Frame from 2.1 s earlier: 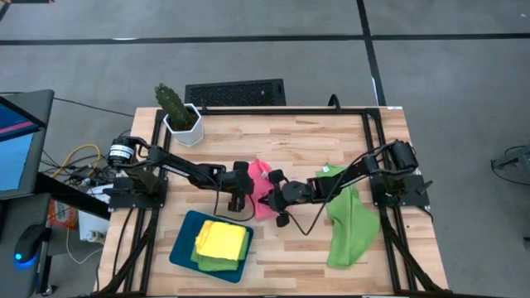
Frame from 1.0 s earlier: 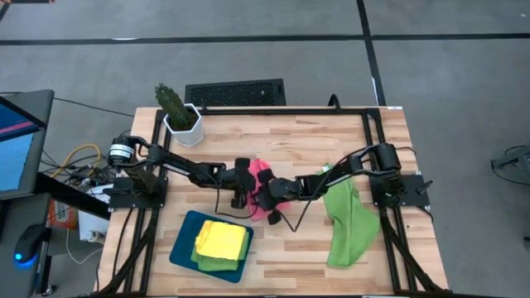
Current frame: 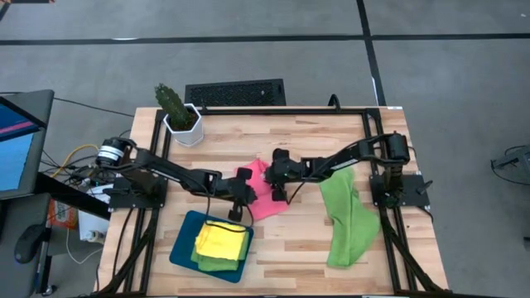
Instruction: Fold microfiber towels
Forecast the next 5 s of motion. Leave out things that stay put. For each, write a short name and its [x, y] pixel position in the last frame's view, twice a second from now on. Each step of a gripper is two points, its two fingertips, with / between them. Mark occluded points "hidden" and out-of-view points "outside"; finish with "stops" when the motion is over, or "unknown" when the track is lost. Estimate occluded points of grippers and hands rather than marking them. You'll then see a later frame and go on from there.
pink microfiber towel: [261, 190] [261, 190] [261, 189] [264, 186] [269, 184] stops
robot's right gripper: [264, 181]/[264, 172] [267, 181]/[268, 173] [271, 180]/[272, 172] [274, 176]/[275, 168] [275, 177]/[276, 168] [280, 177]/[281, 170] [280, 178]/[281, 172] [280, 202]/[280, 197] [276, 199]/[276, 194] [272, 209]/[271, 204] [272, 209]/[272, 204]

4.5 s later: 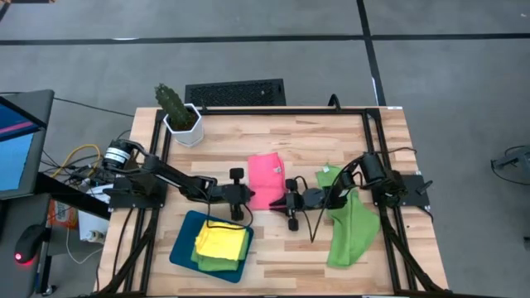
pink microfiber towel: [267, 181] [267, 181] [267, 181] [267, 181] [267, 181] [267, 180] [268, 183] [268, 186] [268, 192] [269, 197] [270, 200]
teal tray: [211, 247] [210, 251] [208, 254] stops
folded yellow towel: [220, 240] [219, 245] [218, 249] stops
folded green towel: [219, 250] [218, 254] [216, 258] stops
robot's left gripper: [255, 193]/[255, 194] [256, 207]/[256, 207] [253, 203]/[253, 203] [256, 166]/[257, 169] [253, 151]/[257, 159] [251, 153]/[255, 159] [260, 160]/[260, 160] [261, 161]/[261, 161] [257, 170]/[257, 170] [254, 191]/[254, 191] [254, 195]/[254, 195]
robot's right gripper: [272, 209]/[271, 204] [272, 209]/[272, 204] [274, 195]/[275, 191] [279, 161]/[285, 152] [279, 163]/[287, 154] [281, 164]/[287, 156] [281, 164]/[282, 163] [280, 166]/[280, 166] [279, 186]/[279, 185] [281, 198]/[281, 196] [284, 211]/[284, 206]

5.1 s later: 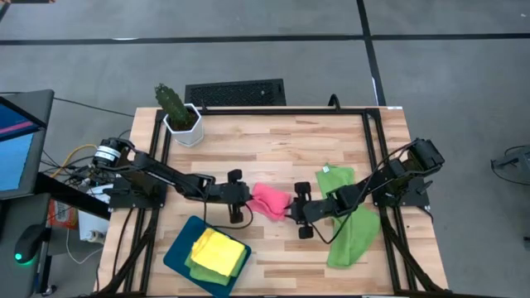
robot's left gripper: [254, 197]/[254, 197] [253, 207]/[253, 207] [251, 212]/[251, 213] [254, 210]/[251, 222] [257, 212]/[257, 215] [256, 214]/[256, 214] [257, 207]/[257, 207] [253, 193]/[253, 194] [254, 189]/[254, 189] [254, 195]/[254, 195] [253, 204]/[253, 205]
robot's right gripper: [285, 215]/[284, 208] [276, 211]/[276, 201] [277, 217]/[277, 211] [277, 217]/[277, 211] [278, 217]/[278, 210] [272, 204]/[273, 198] [274, 201]/[275, 195] [274, 201]/[275, 195] [283, 191]/[286, 184] [290, 203]/[298, 195] [274, 205]/[283, 201]

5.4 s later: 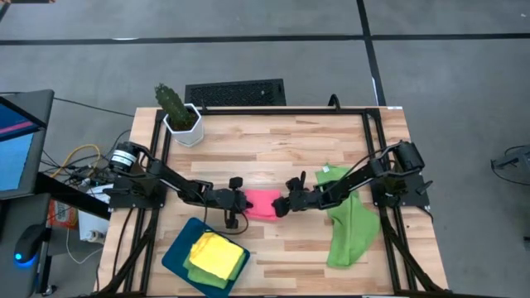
pink microfiber towel: [263, 204] [264, 204] [263, 190] [253, 186] [226, 205] [204, 230] [202, 245] [207, 248] stops
robot's left gripper: [252, 205]/[252, 206] [254, 205]/[254, 206] [248, 192]/[248, 192] [224, 175]/[224, 176] [214, 168]/[214, 168] [206, 169]/[206, 170] [204, 172]/[204, 173] [204, 176]/[204, 176] [204, 176]/[204, 176] [226, 185]/[225, 191] [254, 205]/[250, 214]
robot's right gripper: [274, 204]/[282, 201] [279, 202]/[280, 201] [275, 187]/[275, 187] [260, 181]/[261, 181] [234, 206]/[234, 205] [199, 228]/[199, 228] [210, 249]/[211, 249] [215, 258]/[220, 253] [231, 252]/[239, 245] [297, 239]/[305, 232] [327, 276]/[333, 266]

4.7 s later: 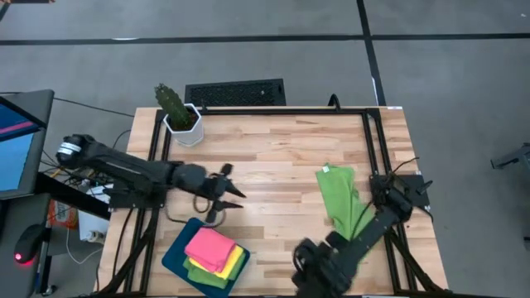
green towel with white tag: [349, 215] [349, 215] [349, 215] [347, 215] [339, 214] [321, 214] [304, 216] [295, 219] [291, 220] stops
robot's left gripper: [245, 197]/[242, 206] [255, 210]/[251, 218] [254, 213]/[250, 221] [254, 213]/[250, 221] [255, 218]/[250, 227] [257, 219]/[250, 233] [257, 218]/[250, 232] [257, 219]/[250, 232] [255, 223]/[248, 235] [252, 229]/[250, 232] [254, 222]/[254, 222]
robot's right gripper: [310, 257]/[317, 249] [330, 281]/[337, 268] [329, 272]/[333, 259] [333, 265]/[334, 262] [313, 254]/[313, 254] [278, 236]/[278, 236] [262, 231]/[262, 230] [250, 231]/[250, 231] [249, 232]/[249, 231] [248, 232]/[248, 232] [276, 240]/[278, 233]

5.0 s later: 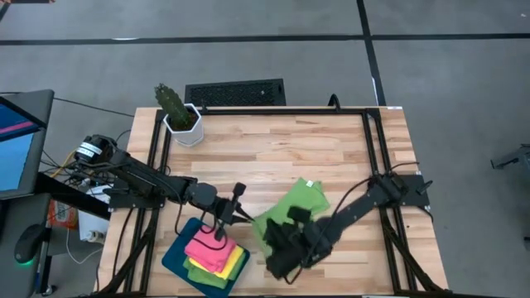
green towel with white tag: [290, 221] [289, 221] [289, 221] [288, 220] [276, 218] [262, 184] [262, 122] [265, 99] [253, 129] [257, 159] [260, 149]
robot's left gripper: [254, 222]/[254, 222] [255, 220]/[255, 220] [254, 220]/[254, 220] [254, 220]/[254, 220] [243, 204]/[243, 204] [226, 161]/[226, 161] [225, 102]/[225, 102] [235, 86]/[235, 86] [229, 128]/[230, 129] [236, 166]/[236, 166] [238, 143]/[238, 143]
robot's right gripper: [276, 240]/[278, 233] [278, 274]/[283, 262] [282, 274]/[286, 263] [283, 265]/[283, 264] [289, 242]/[289, 242] [285, 164]/[285, 164] [305, 84]/[305, 84] [302, 72]/[302, 72] [291, 125]/[291, 125] [291, 172]/[291, 172] [292, 117]/[292, 117]

